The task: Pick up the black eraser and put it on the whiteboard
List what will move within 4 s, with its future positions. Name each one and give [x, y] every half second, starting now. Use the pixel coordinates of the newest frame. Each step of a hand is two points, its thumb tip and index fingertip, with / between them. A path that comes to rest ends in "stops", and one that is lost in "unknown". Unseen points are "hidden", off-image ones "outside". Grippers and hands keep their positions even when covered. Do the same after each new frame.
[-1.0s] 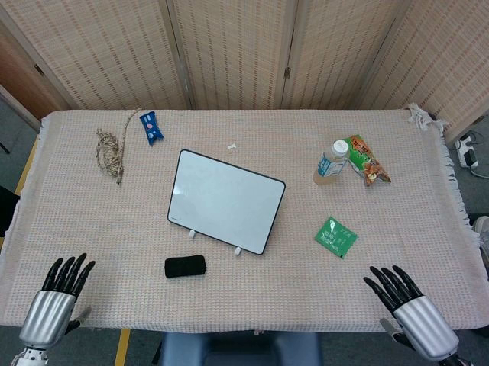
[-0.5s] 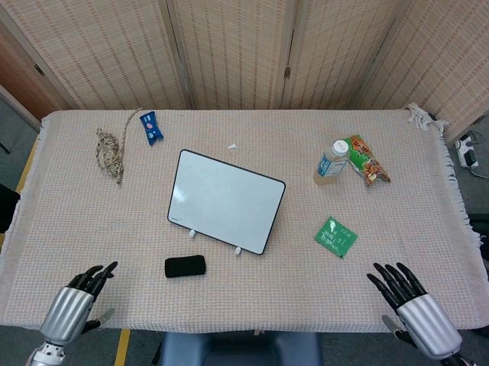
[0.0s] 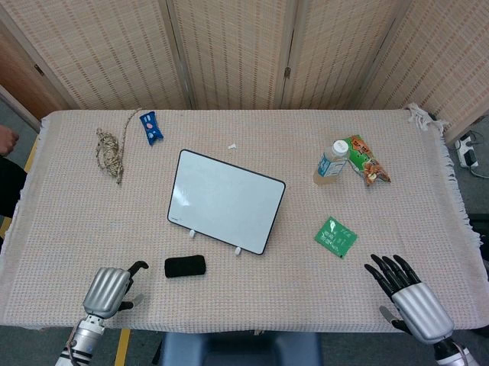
black eraser: [185, 266] [185, 266] [186, 264] [188, 248] [207, 233] [232, 224] [234, 219] stops
left robot hand: [143, 295]/[147, 267] [172, 281]/[175, 255] [181, 275]/[183, 254] [183, 258]/[182, 236] [201, 243]/[204, 222] [226, 235]/[231, 214] [227, 229]/[233, 206] [217, 235]/[223, 204] [135, 271]/[138, 229]
right robot hand: [380, 307]/[365, 265] [385, 308]/[372, 265] [386, 308]/[372, 265] [384, 309]/[371, 266] [384, 309]/[371, 266] [387, 307]/[374, 264] [389, 305]/[376, 261] [390, 306]/[377, 261] [381, 306]/[366, 263]
human hand: [15, 135]/[18, 139] [10, 159]/[15, 162] outside [15, 149]/[15, 159] [13, 144]/[16, 154] [6, 158]/[8, 163] outside outside [2, 156]/[4, 167]

